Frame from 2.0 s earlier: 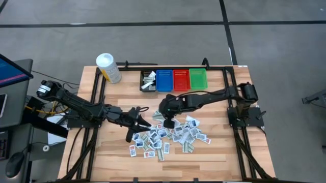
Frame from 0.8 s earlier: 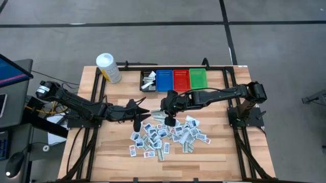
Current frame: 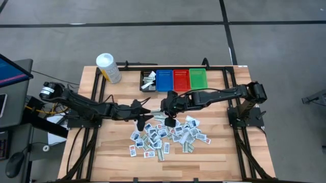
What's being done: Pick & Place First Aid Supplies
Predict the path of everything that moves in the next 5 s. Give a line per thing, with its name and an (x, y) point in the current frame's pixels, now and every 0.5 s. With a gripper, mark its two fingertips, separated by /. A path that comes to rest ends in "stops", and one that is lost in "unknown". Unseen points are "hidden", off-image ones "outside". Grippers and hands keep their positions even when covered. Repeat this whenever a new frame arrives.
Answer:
wrapped adhesive bandage: (156, 112) (156, 112) (156, 111) (157, 111) (157, 110) (157, 108) (154, 102) (149, 82) (146, 71) (146, 72) (147, 76)
robot's left gripper: (152, 112)/(154, 116) (154, 110)/(156, 115) (155, 109)/(157, 113) (156, 112)/(156, 112) (156, 112)/(156, 112) (154, 107)/(154, 107) (153, 103)/(153, 103) (146, 82)/(147, 82) (143, 69)/(144, 69) (145, 75)/(145, 75) (146, 75)/(147, 75)
robot's right gripper: (161, 111)/(161, 111) (161, 111)/(161, 111) (161, 111)/(161, 111) (161, 112)/(161, 112) (164, 115)/(164, 111) (173, 112)/(174, 108) (191, 104)/(192, 99) (202, 93)/(204, 90) (205, 86)/(207, 83) (205, 83)/(208, 80) (205, 83)/(208, 80)

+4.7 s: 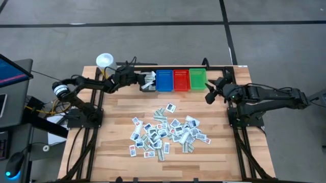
wrapped adhesive bandage: (147, 74) (148, 78) (149, 80) (149, 82) stops
robot's left gripper: (146, 75)/(146, 75) (146, 75)/(147, 76) (146, 76)/(148, 76) (149, 76)/(150, 77) (155, 89)/(155, 91) (156, 106)/(156, 109) (155, 113)/(155, 117) (155, 116)/(155, 120) stops
robot's right gripper: (205, 83)/(208, 80) (205, 83)/(208, 80) (204, 85)/(207, 82) (204, 85)/(206, 82) (200, 94)/(202, 91) (197, 105)/(198, 101) (189, 123)/(189, 119) (190, 143)/(189, 139) (193, 152)/(193, 148) (187, 151)/(188, 148) (188, 148)/(189, 145)

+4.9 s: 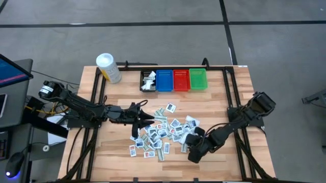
robot's right gripper: (188, 148)/(189, 145) (189, 147)/(190, 143) (187, 151)/(188, 147) (188, 151)/(189, 147) (187, 153)/(188, 149) (189, 152)/(190, 149) (189, 150)/(190, 150) (186, 156)/(188, 151) (191, 149)/(193, 143) (193, 145)/(194, 142) (196, 144)/(196, 144)

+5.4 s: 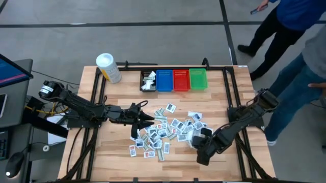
wrapped adhesive bandage: (191, 143) (190, 146) (178, 143) (169, 139) (166, 134) (164, 129) (162, 125) (160, 121) (160, 117) (161, 108) (159, 102)
robot's left gripper: (154, 119)/(154, 123) (154, 120)/(154, 124) (153, 128)/(152, 132) (153, 129)/(151, 134) (154, 125)/(152, 130) (155, 121)/(154, 126) (156, 115)/(155, 120) (156, 113)/(156, 113) (156, 113)/(156, 113) (155, 105)/(155, 105) (155, 102)/(155, 102)
robot's right gripper: (197, 148)/(197, 148) (195, 151)/(195, 151) (183, 152)/(183, 152) (169, 141)/(169, 141) (167, 136)/(167, 136) (164, 130)/(164, 130) (163, 125)/(163, 125) (163, 123)/(163, 123) (164, 124)/(163, 120) (165, 118)/(165, 112) (166, 109)/(167, 105)

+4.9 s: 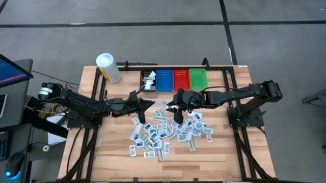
wrapped adhesive bandage: (159, 102) (159, 101) (158, 101) (156, 97) (152, 89) (148, 81) (147, 79) (148, 80) (148, 81) stops
robot's left gripper: (155, 102)/(155, 102) (154, 101)/(154, 101) (154, 101)/(154, 101) (153, 101)/(153, 101) (145, 82)/(145, 82) (143, 76)/(143, 76) (143, 78)/(143, 78) (146, 83)/(146, 84) (146, 87)/(148, 90) (150, 94)/(151, 99) (150, 94)/(151, 99)
robot's right gripper: (166, 110)/(167, 105) (165, 109)/(166, 105) (164, 102)/(165, 99) (166, 92)/(167, 89) (175, 79)/(176, 77) (175, 82)/(176, 80) (174, 84)/(176, 81) (174, 84)/(176, 81) (175, 85)/(176, 82) (176, 87)/(177, 84) (173, 96)/(174, 93)

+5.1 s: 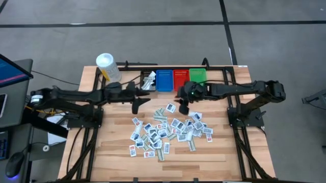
wrapped adhesive bandage: (160, 113) (160, 113) (160, 113) (160, 113) (160, 113) (160, 113) (160, 113) (160, 113) (161, 112) (163, 111) (164, 108)
wrapped adhesive bandage: (160, 118) (160, 118) (160, 118) (160, 118) (160, 118) (160, 118) (160, 118) (160, 118) (161, 117) (163, 115) (166, 115)
robot's left gripper: (149, 94)/(150, 99) (146, 105)/(146, 110) (146, 106)/(145, 111) (146, 101)/(146, 107) stops
robot's right gripper: (174, 101)/(174, 99) (168, 109)/(168, 106) (161, 110)/(160, 107) (162, 114)/(161, 111) (161, 112)/(160, 109) (162, 112)/(161, 109) (163, 112)/(162, 109) (164, 112)/(163, 109) (166, 112)/(166, 110) (167, 110)/(167, 110) (170, 102)/(170, 102)

